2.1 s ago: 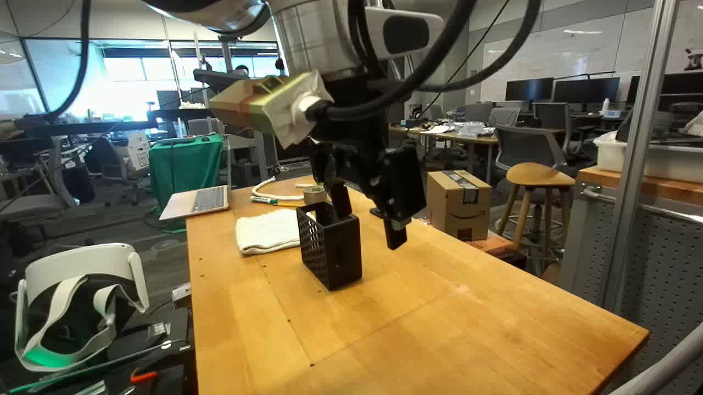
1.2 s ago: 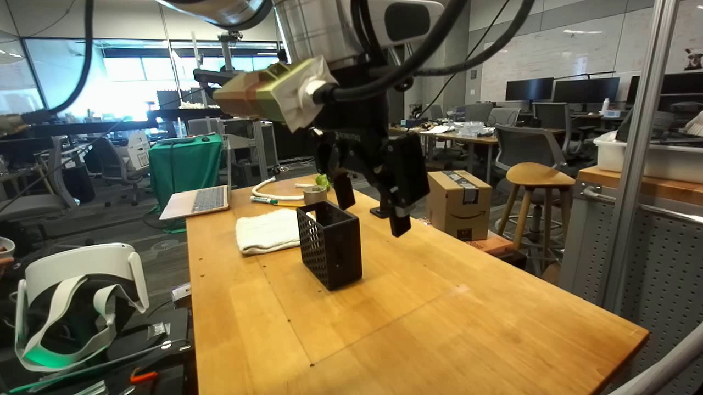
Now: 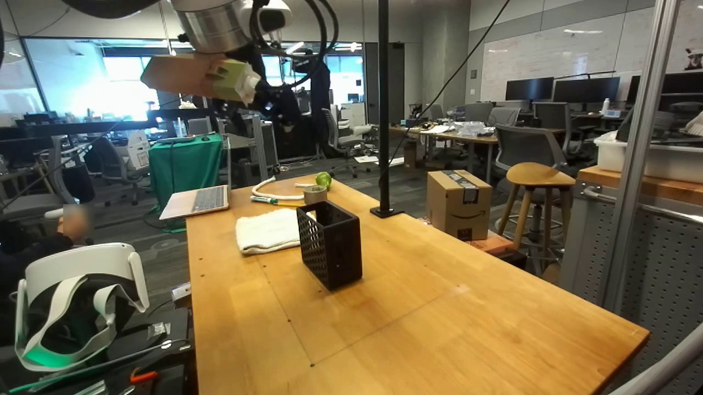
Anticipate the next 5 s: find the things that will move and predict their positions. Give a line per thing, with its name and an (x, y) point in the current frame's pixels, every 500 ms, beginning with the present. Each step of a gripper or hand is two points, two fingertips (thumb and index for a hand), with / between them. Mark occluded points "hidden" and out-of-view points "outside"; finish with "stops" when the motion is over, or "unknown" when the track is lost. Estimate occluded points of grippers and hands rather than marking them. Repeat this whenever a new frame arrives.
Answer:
operator's hand: (66, 215)/(86, 213) outside outside (3, 223)/(19, 224) (35, 241)/(63, 234) outside (76, 295)/(96, 292) (61, 321)/(78, 324) (56, 329)/(71, 333) outside outside
gripper: (288, 142)/(245, 135) (248, 136)/(203, 134) (248, 136)/(203, 135) (232, 142)/(187, 145) (219, 149)/(179, 160) (251, 158)/(217, 171) (272, 180)/(243, 192) (285, 198)/(259, 210) (295, 227)/(268, 238) (290, 240)/(263, 248) (277, 248)/(266, 251)

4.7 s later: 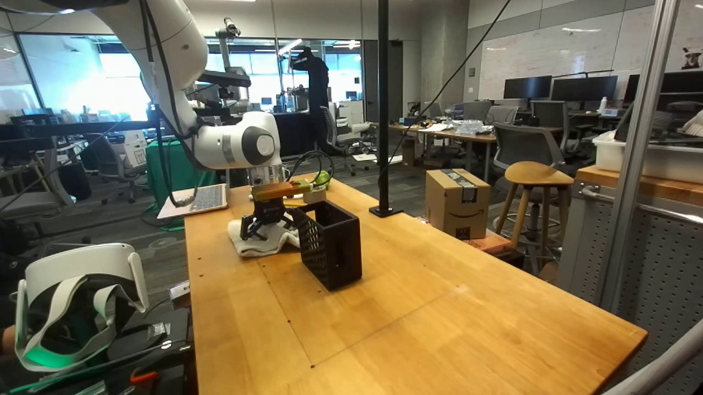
white towel: (267, 236) (271, 218) (274, 199) (289, 187) (310, 178) (322, 186) (328, 205) (334, 213) stops
gripper: (284, 245)/(264, 251) (270, 249)/(267, 249) (276, 216)/(273, 216) (294, 159)/(292, 160) (318, 158)/(315, 159) (335, 194)/(333, 195) (334, 227)/(331, 228) (334, 224)/(326, 226) (338, 180)/(307, 192) (309, 156)/(281, 164) (299, 165)/(295, 165)

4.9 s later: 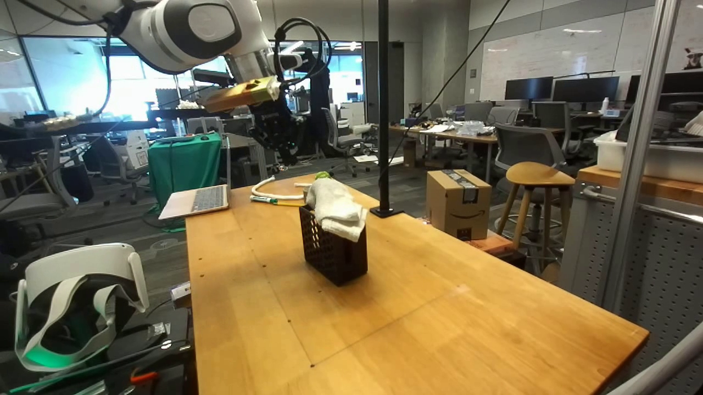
gripper: (296, 164)/(289, 165) (323, 174)/(322, 175) (323, 191)/(321, 191) (324, 202)/(323, 203) (330, 215)/(329, 216) (335, 232)/(334, 232) (332, 233)/(331, 233) (328, 209)/(326, 209) (326, 173)/(325, 174) (338, 178)/(336, 178) (344, 196)/(342, 196)

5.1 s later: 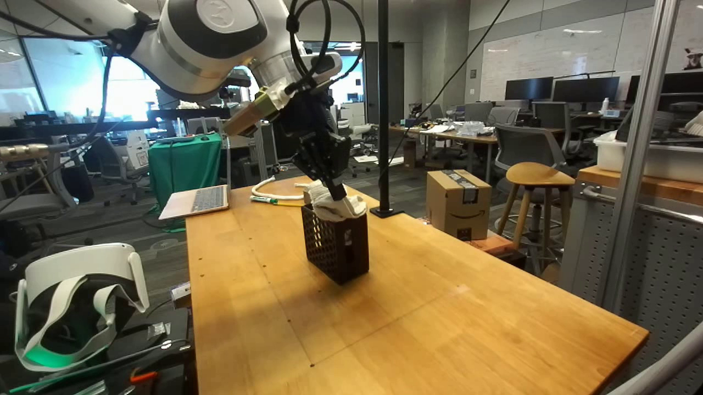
gripper: (343, 199)/(341, 199) (329, 211)/(327, 211) (321, 209)/(319, 210) (322, 203)/(320, 203) (318, 206)/(316, 207) (322, 209)/(320, 209) (327, 202)/(325, 203) (331, 215)/(329, 216) (336, 221)/(334, 221) (332, 223)/(330, 223) (336, 208)/(335, 208)

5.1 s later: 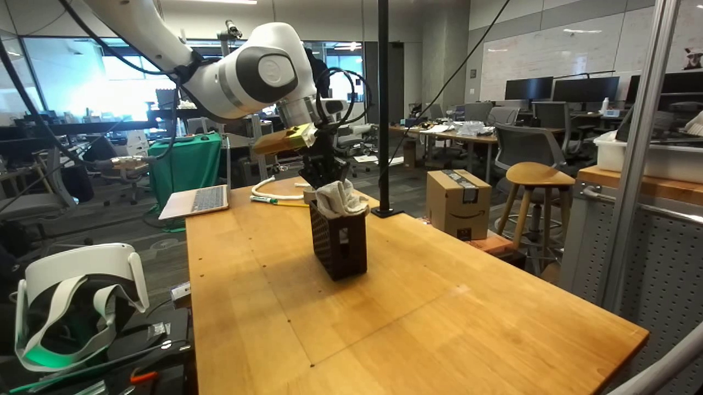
white towel: (337, 205) (337, 205) (336, 208) (333, 215) (330, 221) (328, 222) (323, 221) stops
black mesh holder: (337, 238) (337, 238) (337, 238) (336, 238) (334, 239) (331, 240) (326, 238) stops
gripper: (337, 205)/(336, 205) (342, 200)/(340, 200) (339, 221)/(338, 221) (341, 231)/(339, 231) (334, 249)/(332, 248) (333, 249)/(332, 249) (325, 243)/(323, 242) (316, 221)/(315, 221) (318, 185)/(317, 185) (317, 189)/(315, 189) (317, 204)/(316, 204)

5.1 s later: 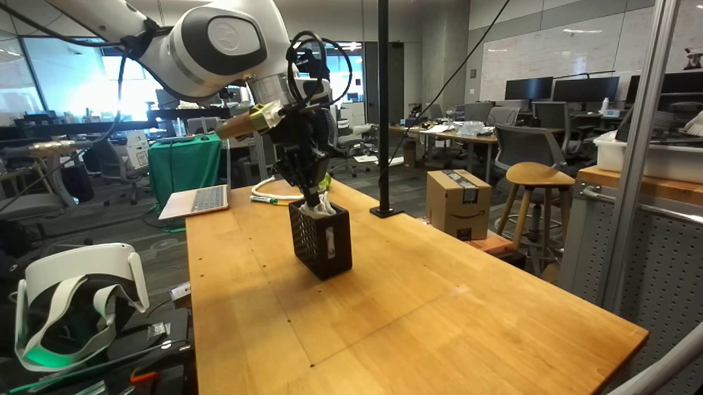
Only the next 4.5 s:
gripper: (317, 205)/(315, 206) (311, 211)/(309, 211) (305, 214)/(304, 214) (298, 212)/(297, 212) (296, 215)/(295, 215) (302, 220)/(301, 220) (314, 203)/(312, 203) (314, 196)/(313, 196) (312, 201)/(310, 202) (308, 203)/(306, 203)

